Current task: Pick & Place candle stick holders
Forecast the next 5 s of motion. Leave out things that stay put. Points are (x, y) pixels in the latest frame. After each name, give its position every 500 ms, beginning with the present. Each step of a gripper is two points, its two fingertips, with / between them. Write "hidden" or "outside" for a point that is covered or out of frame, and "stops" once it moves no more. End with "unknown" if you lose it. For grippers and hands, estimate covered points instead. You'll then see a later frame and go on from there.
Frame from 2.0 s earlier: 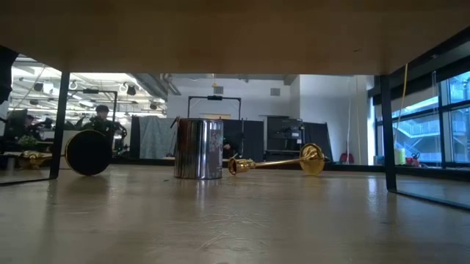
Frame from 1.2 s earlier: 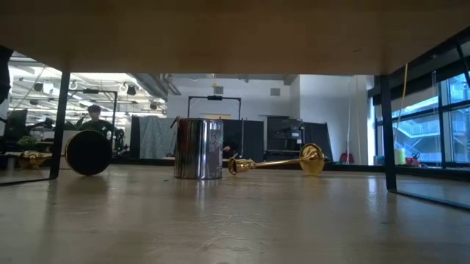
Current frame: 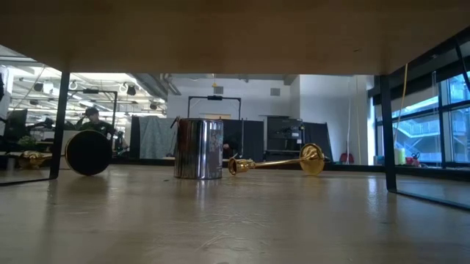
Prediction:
gold candlestick holder: (278, 161) (278, 161) (278, 161) (278, 161) (278, 161) (278, 161) (278, 161) (279, 161) (277, 153) (249, 113) hidden
black robot gripper: outside outside (281, 118)/(275, 124) (279, 134)/(272, 138) (279, 153)/(273, 154) (282, 160)/(275, 160) (288, 170)/(279, 168) (283, 170)/(278, 170) (275, 162)/(273, 161) (246, 116)/(245, 117) outside

